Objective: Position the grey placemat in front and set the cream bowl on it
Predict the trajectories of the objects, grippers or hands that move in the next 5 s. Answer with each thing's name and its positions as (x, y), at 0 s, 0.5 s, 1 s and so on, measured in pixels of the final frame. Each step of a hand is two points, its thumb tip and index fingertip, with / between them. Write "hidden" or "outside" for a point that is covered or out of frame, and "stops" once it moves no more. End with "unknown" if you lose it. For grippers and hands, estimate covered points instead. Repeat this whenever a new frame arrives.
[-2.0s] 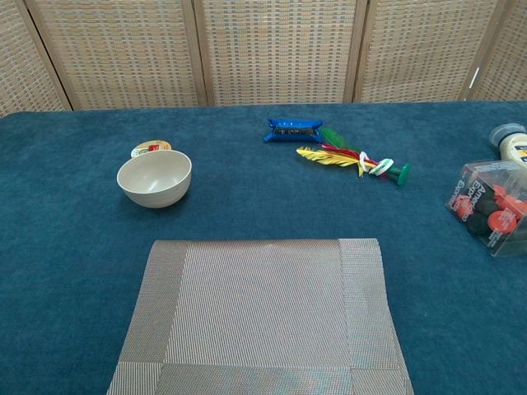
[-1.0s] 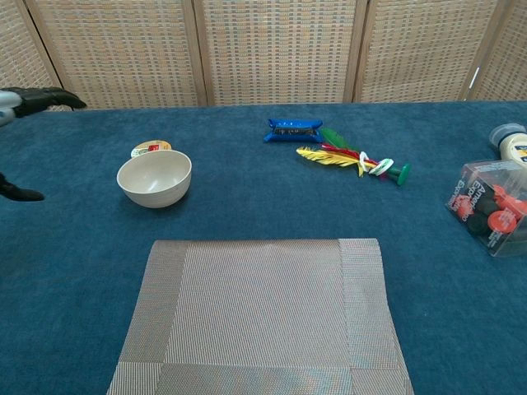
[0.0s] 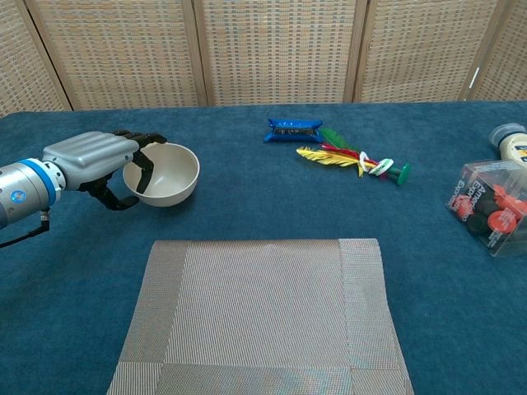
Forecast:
cream bowl: (161, 174) (100, 139) (32, 160) (10, 178) stops
left robot hand: (137, 199)/(140, 191) (78, 164)/(81, 155) (21, 175)/(23, 164) outside (42, 228)/(94, 168) (75, 351)/(125, 309) (74, 389)/(138, 355) (86, 393)/(143, 378) (107, 393)/(152, 381) (123, 392)/(152, 379) (122, 393)/(130, 388)

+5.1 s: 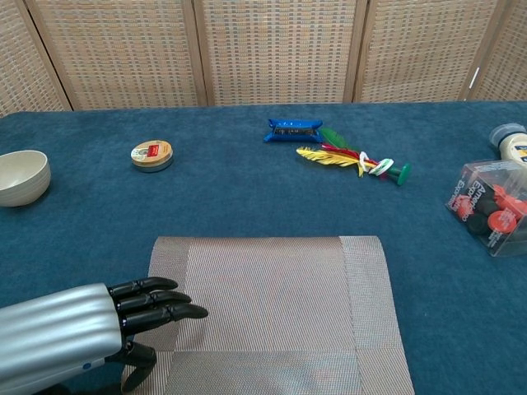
grey woven placemat: (267, 320) (272, 318) (266, 305) (259, 268) (250, 268) stops
left robot hand: (122, 393)/(126, 390) (137, 363)/(143, 361) (165, 226)/(168, 220) (146, 129)/(147, 123) (112, 135)/(117, 84) (52, 108)/(48, 12) outside outside outside outside outside
right robot hand: outside outside outside outside outside outside (504, 335)/(393, 246) (422, 348)/(321, 278) (406, 346)/(312, 280) (406, 344)/(319, 290) (402, 346)/(308, 282)

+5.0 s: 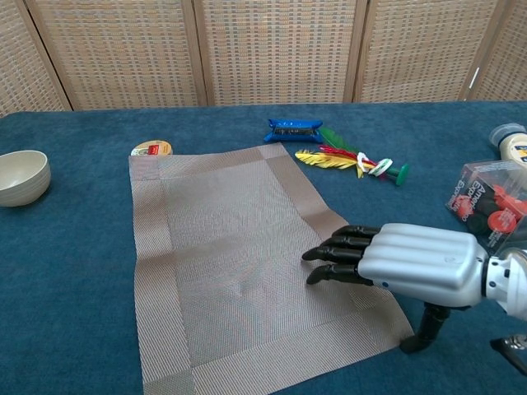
grey woven placemat: (250, 268) (244, 263) (250, 281) (324, 283) (362, 244) (356, 203) (351, 206) stops
left robot hand: outside outside outside outside outside outside outside outside (81, 211)/(142, 116) (145, 232)/(207, 172) (174, 247)/(234, 193)
right robot hand: (402, 346)/(308, 282) (371, 314)/(302, 273) (354, 285)/(343, 287) (434, 273)/(419, 271) (431, 190)/(416, 188) (393, 100)/(367, 88) (461, 64)/(392, 2) outside outside outside outside

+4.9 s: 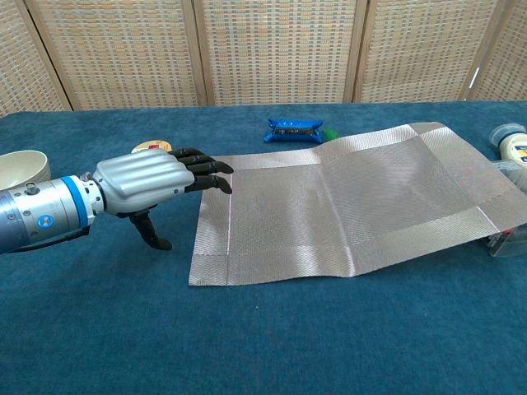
grey woven placemat: (351, 206) (351, 206) (357, 201) (359, 201) (362, 202) (316, 240) (269, 264) (250, 275) (245, 274) (236, 275) (236, 275)
left robot hand: (170, 246)/(230, 192) (193, 249)/(250, 198) (206, 243)/(259, 206) (211, 244)/(237, 233) (231, 244)/(254, 226) (176, 269)/(195, 266) (107, 275)/(120, 280) (87, 279)/(96, 287) (80, 279)/(91, 285) (40, 281)/(121, 217) (0, 193)/(37, 109)

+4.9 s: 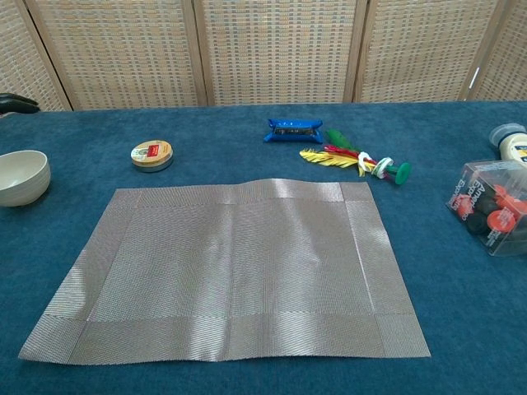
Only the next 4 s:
cream bowl: (12, 178) (12, 178) (13, 171) (17, 146) (92, 129) (195, 171) (232, 216) (229, 227) (229, 227)
left robot hand: (0, 193)/(37, 109) outside outside (0, 163)/(0, 152) (63, 160)/(64, 150) (157, 200)/(160, 192) (195, 244)/(204, 231) (182, 251)/(212, 207) (144, 201)/(192, 101)

